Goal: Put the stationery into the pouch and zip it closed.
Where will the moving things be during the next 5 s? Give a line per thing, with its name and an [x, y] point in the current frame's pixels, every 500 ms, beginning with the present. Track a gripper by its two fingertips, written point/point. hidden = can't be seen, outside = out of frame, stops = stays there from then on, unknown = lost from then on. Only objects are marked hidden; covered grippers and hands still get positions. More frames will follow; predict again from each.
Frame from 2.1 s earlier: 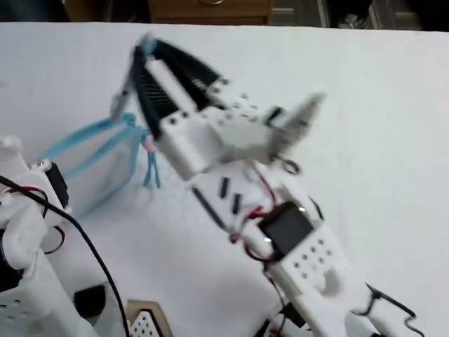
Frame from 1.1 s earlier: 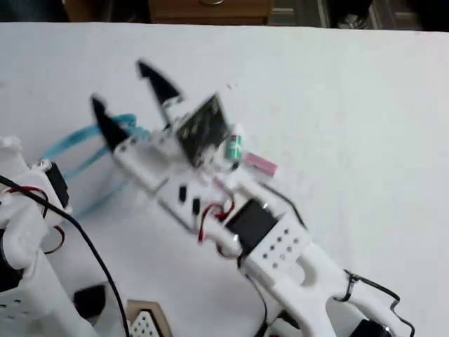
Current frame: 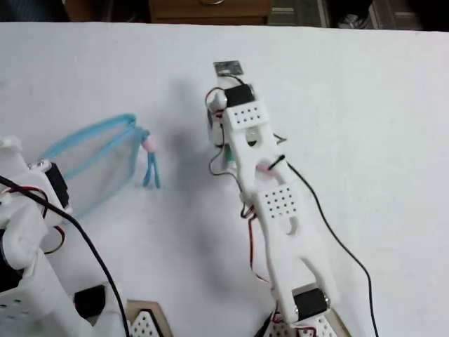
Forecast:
green and white glue stick: [232, 147] [233, 146] [237, 133] [257, 190] hidden [107, 97] [96, 107] [91, 116] hidden hidden hidden
right gripper: [220, 143]/[248, 136] [225, 142]/[243, 139] [229, 124]/[246, 121] [240, 172]/[258, 168] [194, 162]/[212, 153] [120, 118]/[145, 105] [80, 110]/[106, 96] [80, 123]/[114, 101] [109, 134]/[154, 103] [167, 145]/[200, 123] [225, 156]/[247, 143]

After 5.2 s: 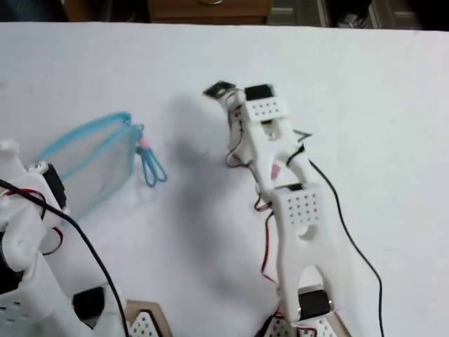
pink eraser: [265, 164] [264, 165] [263, 166] hidden hidden [113, 58] [93, 69] [103, 87] [96, 96] [88, 104] [105, 122]
right gripper: [248, 160]/[265, 151] [249, 157]/[266, 150] [251, 154]/[266, 150] [218, 172]/[232, 166] [168, 145]/[184, 136] [95, 51]/[115, 39] [77, 63]/[97, 54] [88, 82]/[107, 73] [79, 90]/[100, 81] [70, 99]/[91, 88] [90, 118]/[107, 109]

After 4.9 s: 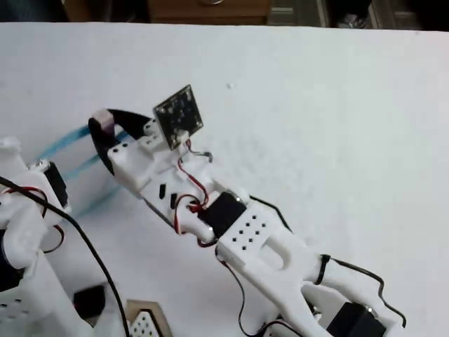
clear pouch with blue zipper trim: [88, 166] [88, 166] [88, 166] [88, 166] [88, 165] [88, 165] [88, 165] [88, 165] [88, 165] [89, 165] [97, 163]
pink eraser: [105, 122] [109, 115] [113, 107] hidden hidden hidden hidden hidden hidden hidden hidden
right gripper: [90, 119]/[107, 110] [94, 110]/[112, 102] [96, 113]/[120, 100] [119, 114]/[161, 95] [165, 128]/[212, 110] [164, 176]/[196, 157] [142, 164]/[169, 148] [154, 153]/[163, 147] [170, 135]/[179, 130] [183, 105]/[191, 100] [177, 44]/[187, 36]

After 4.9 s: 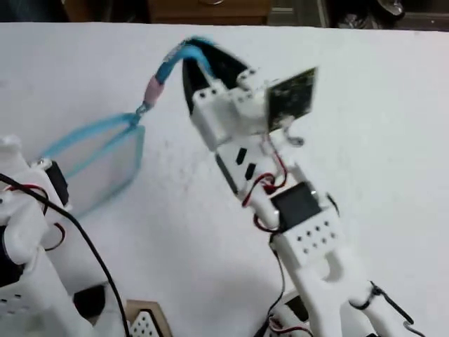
clear pouch with blue zipper trim: [93, 164] [114, 163] [134, 161] [142, 152] [132, 129] [123, 107] [124, 95] [133, 98] [131, 102] [128, 110] [155, 169]
light blue and white pen: hidden hidden hidden hidden hidden hidden [129, 106] [139, 113] [139, 113] hidden hidden
left gripper: [46, 180]/[51, 181] outside outside outside outside outside [0, 158]/[16, 146] [27, 153]/[67, 146] [68, 137]/[115, 132] [65, 114]/[91, 106] [74, 113]/[95, 106]
right gripper: [184, 46]/[194, 39] [148, 34]/[159, 25] [111, 22]/[123, 12] [92, 12]/[105, 4] [99, 7]/[112, 2] [105, 3]/[119, 1] [118, 0]/[132, 0] [131, 0]/[145, 0] [126, 0]/[140, 0] [114, 0]/[128, 0] [111, 0]/[125, 0]

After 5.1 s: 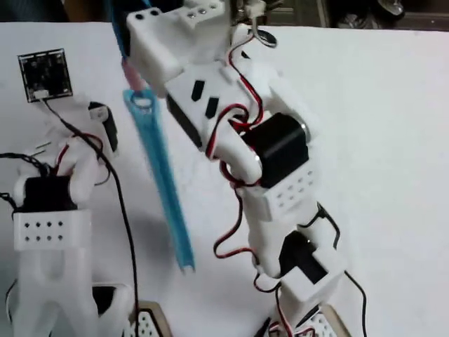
clear pouch with blue zipper trim: [160, 180] [164, 160] [156, 165] [154, 167] [147, 167] [140, 160] [170, 163] [180, 148] [232, 145] [225, 147] [208, 159]
light blue and white pen: hidden hidden hidden hidden hidden hidden [187, 170] [195, 157] [230, 137] [218, 141] [201, 157]
green and white glue stick: hidden hidden hidden hidden hidden hidden hidden hidden [245, 149] [233, 158] [221, 176]
pink eraser: hidden hidden hidden hidden hidden hidden hidden hidden [257, 168] [250, 169] [244, 178]
left gripper: [76, 112]/[96, 106] [11, 135]/[65, 131] [70, 123]/[139, 117] [102, 108]/[151, 103] [127, 112]/[138, 109] [126, 117]/[135, 116] [139, 124]/[147, 127] [121, 125]/[128, 127] [92, 123]/[98, 125] [63, 134]/[68, 134] [49, 154]/[54, 154]
right gripper: [111, 0]/[125, 0] [126, 0]/[140, 0] [123, 0]/[136, 0] [124, 0]/[138, 0] [148, 0]/[162, 0] [182, 0]/[195, 0] [237, 0]/[248, 0] [273, 8]/[282, 8] [250, 50]/[259, 48] [228, 75]/[237, 72] [212, 103]/[221, 99]

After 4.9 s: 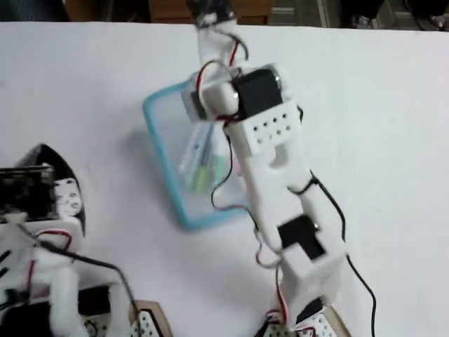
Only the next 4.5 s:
clear pouch with blue zipper trim: [207, 150] [210, 192] stops
light blue and white pen: [199, 149] [208, 192] stops
green and white glue stick: [220, 166] [224, 216] stops
pink eraser: [243, 170] [248, 212] hidden hidden [247, 209] stops
left gripper: [39, 145]/[44, 145] [88, 193]/[95, 193] [95, 194]/[103, 194] [104, 202]/[112, 201] [105, 216]/[113, 215] [105, 222]/[113, 222] stops
right gripper: [210, 91]/[220, 87] [220, 151]/[229, 147] [236, 168]/[251, 162] [242, 193]/[261, 184] [247, 200]/[261, 195] [251, 206]/[260, 202] [253, 211]/[260, 208] stops

